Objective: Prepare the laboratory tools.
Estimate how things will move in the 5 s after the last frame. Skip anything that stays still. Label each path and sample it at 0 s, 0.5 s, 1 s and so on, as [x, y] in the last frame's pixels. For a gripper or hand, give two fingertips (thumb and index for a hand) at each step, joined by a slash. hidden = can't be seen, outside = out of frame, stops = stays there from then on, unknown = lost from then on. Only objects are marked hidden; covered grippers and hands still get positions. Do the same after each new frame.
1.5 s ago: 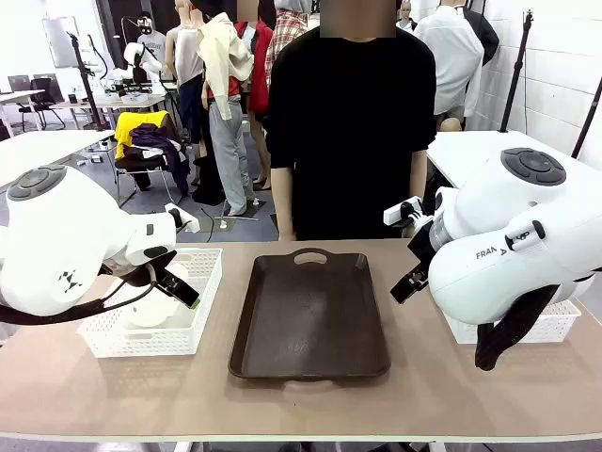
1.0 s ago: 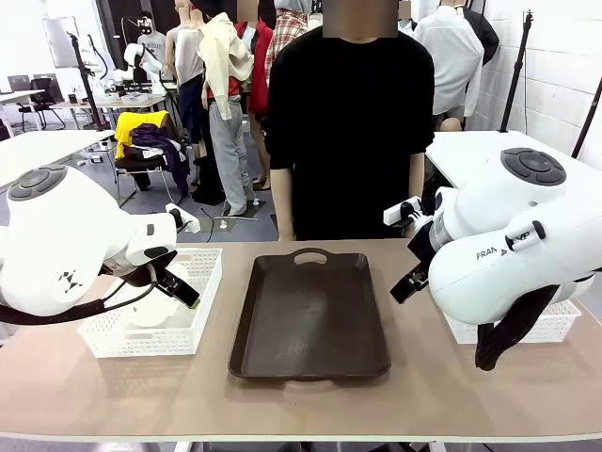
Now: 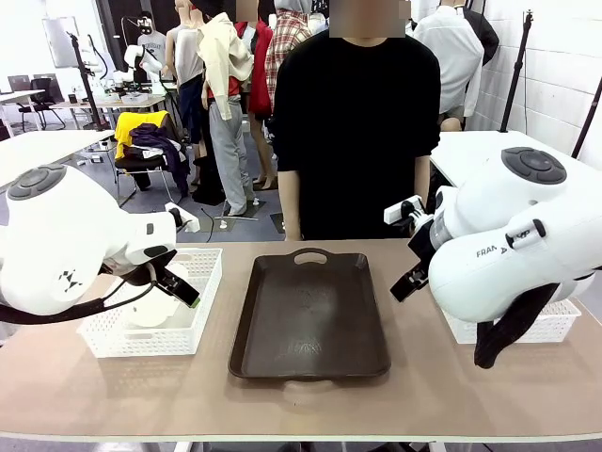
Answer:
hand on the left: [301, 250]/[295, 263] [302, 250]/[296, 263] [303, 250]/[297, 263] [304, 249]/[298, 263] [305, 249]/[299, 262] [305, 249]/[299, 262] [304, 249]/[298, 262] [297, 247]/[290, 261] [288, 249]/[282, 262] [280, 252]/[275, 265] [277, 256]/[271, 269]
hand on the right: [413, 239]/[418, 252] [414, 241]/[419, 254] [415, 242]/[420, 255] [416, 243]/[422, 255] [415, 241]/[425, 252] [428, 217]/[444, 223] [436, 208]/[459, 226] [431, 211]/[456, 237] [425, 208]/[449, 235] [420, 206]/[445, 233] [418, 207]/[443, 233]
robot's left gripper: [195, 303]/[165, 285] [191, 259]/[161, 255] [142, 231]/[126, 247] [114, 226]/[115, 253] [105, 229]/[106, 255] stops
robot's right gripper: [429, 275]/[397, 296] [437, 232]/[403, 236] [460, 238]/[436, 217] [482, 255]/[464, 224] [491, 239]/[473, 208] [492, 240]/[473, 209] [492, 240]/[473, 209] [492, 240]/[473, 209] [495, 239]/[475, 208] [519, 206]/[483, 193] [512, 240]/[470, 244]

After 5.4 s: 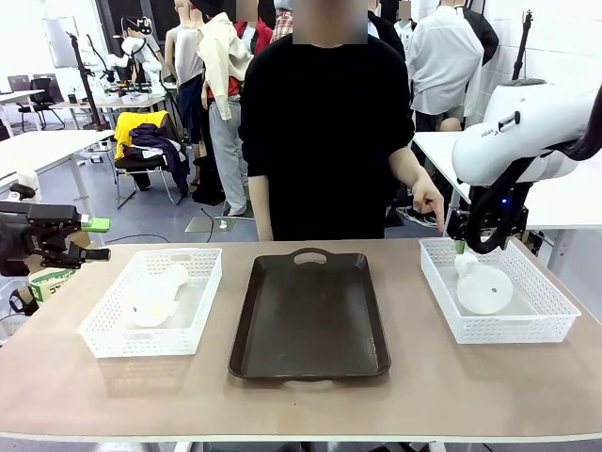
translucent conical flask with white cap: [483, 284] [483, 284] [483, 284] [483, 284] [483, 284] [483, 284] [484, 285] [484, 285] [488, 279] [498, 264] [508, 248]
hand on the left: [274, 257]/[268, 270] [272, 258]/[266, 271] [274, 258]/[268, 271] [275, 258]/[269, 271] [275, 258]/[269, 271] [274, 257]/[268, 270] [273, 257]/[267, 270] [273, 257]/[267, 270] [275, 254]/[269, 267] [281, 248]/[274, 258] [286, 241]/[278, 250]
hand on the right: [417, 208]/[441, 233] [417, 208]/[442, 233] [420, 209]/[444, 227] [425, 211]/[442, 226] [408, 237]/[419, 247] [388, 242]/[394, 253] [386, 243]/[391, 254] stops
robot's right gripper: [501, 249]/[461, 252] [501, 260]/[461, 261] [491, 263]/[451, 259] [493, 263]/[454, 260] [490, 271]/[454, 268] [481, 272]/[460, 271] [483, 272]/[462, 271] [483, 272]/[461, 271] [483, 272]/[461, 271] [487, 266]/[465, 265] [498, 239]/[475, 238]

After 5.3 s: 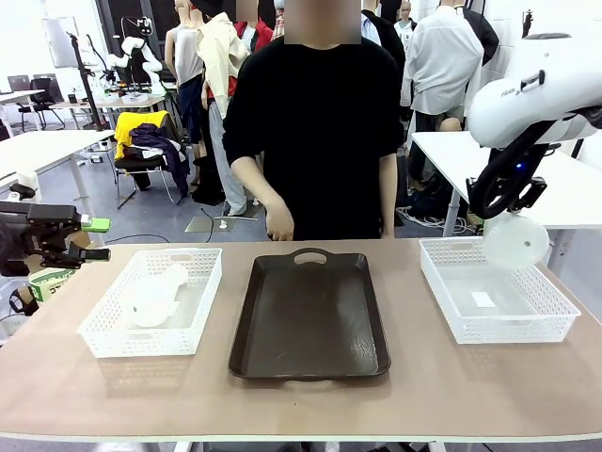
translucent conical flask with white cap: [514, 239] [516, 241] [516, 241] [516, 241] [482, 240] [427, 238] [377, 240] [346, 261] [339, 264] stops
hand on the left: [290, 237]/[281, 245] [318, 214]/[307, 232] [318, 216]/[303, 241] [313, 216]/[295, 242] [306, 217]/[286, 241] [300, 220]/[281, 238] [287, 216]/[267, 223] [249, 183]/[222, 158] [244, 174]/[214, 143] [247, 178]/[217, 147] [249, 182]/[223, 148]
robot's right gripper: [506, 224]/[482, 223] [508, 225]/[484, 224] [508, 225]/[484, 224] [508, 224]/[484, 224] [476, 213]/[453, 214] [412, 196]/[392, 200] [348, 228]/[330, 234] [321, 248]/[304, 255] stops

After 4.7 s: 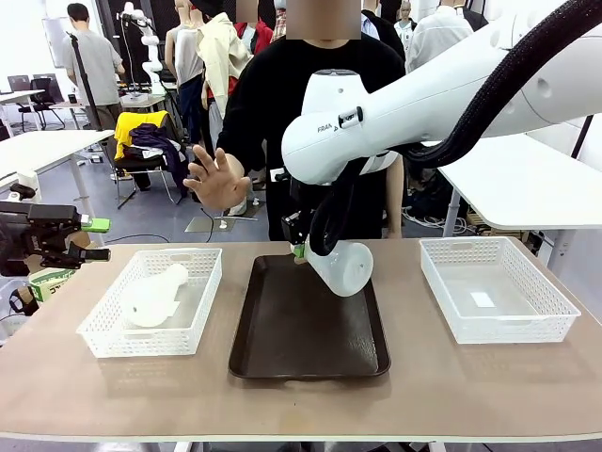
translucent conical flask with white cap: [337, 264] [337, 264] [337, 264] [337, 264] [337, 264] [337, 264] [337, 264] [337, 264] [330, 257] [318, 246] [312, 244]
hand on the left: [249, 180]/[220, 149] [248, 184]/[224, 148] [248, 188]/[230, 157] [237, 218]/[232, 191] [245, 224]/[226, 203] [205, 238]/[230, 234] [247, 204]/[225, 231] [253, 229]/[241, 235] outside outside outside
robot's right gripper: [316, 249]/[299, 255] [316, 249]/[299, 255] [316, 249]/[299, 255] [316, 249]/[299, 255] [316, 249]/[299, 255] [316, 249]/[299, 255] [316, 249]/[299, 255] [316, 249]/[299, 255] [315, 246]/[297, 253] [292, 227]/[279, 235] [252, 206]/[246, 215]

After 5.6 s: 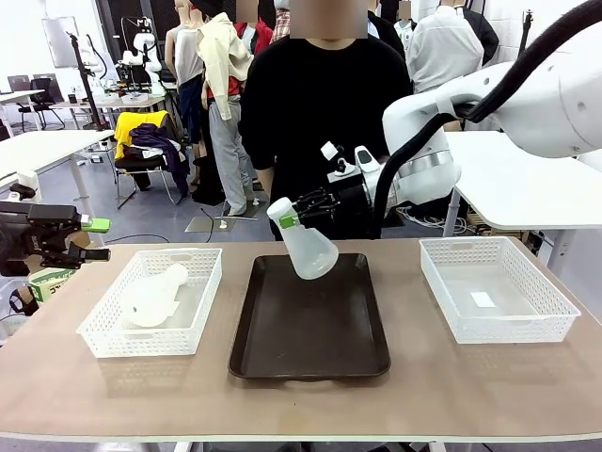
translucent conical flask with white cap: [305, 242] [306, 244] [298, 243] [297, 254] [296, 256] [301, 257] stops
hand on the left: outside outside outside outside outside outside outside [269, 245]/[262, 258] [271, 242]/[264, 253] [278, 231]/[269, 240] [267, 212]/[257, 222]
robot's right gripper: [280, 215]/[280, 223] [280, 218]/[281, 227] [279, 215]/[281, 224] [277, 229]/[278, 238] [280, 226]/[280, 235] [289, 226]/[287, 241] [299, 222]/[296, 236] [300, 222]/[297, 236] [300, 223]/[297, 236] [300, 223]/[297, 237] [348, 219]/[344, 234]

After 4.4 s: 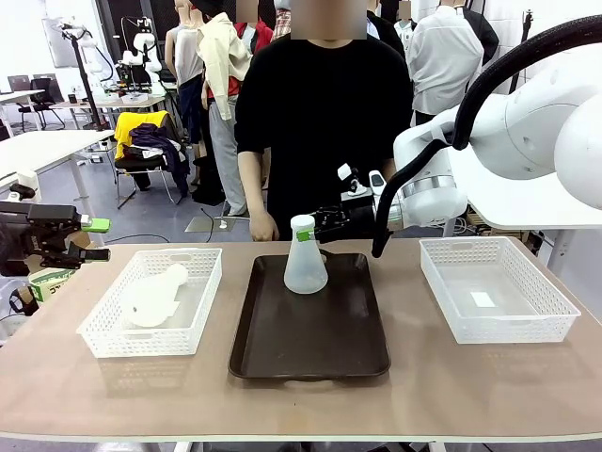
hand on the left: [277, 236]/[268, 245] [278, 212]/[273, 220] [222, 213]/[193, 229] [210, 215]/[175, 237] [217, 207]/[183, 231] [222, 208]/[191, 232] [227, 209]/[198, 233] [231, 210]/[204, 234] [230, 210]/[203, 234] [227, 212]/[198, 234] [227, 215]/[198, 237]
robot's left gripper: [109, 229]/[110, 255] [109, 229]/[109, 255] [109, 229]/[109, 255] [109, 229]/[109, 255] [115, 231]/[110, 255] [150, 219]/[124, 236] [157, 253]/[127, 256] [158, 263]/[129, 258] [171, 262]/[142, 258] [171, 265]/[142, 261] [180, 276]/[151, 270]
robot's right gripper: [300, 223]/[297, 236] [333, 223]/[330, 238] [404, 202]/[398, 218] [423, 205]/[415, 220] stops

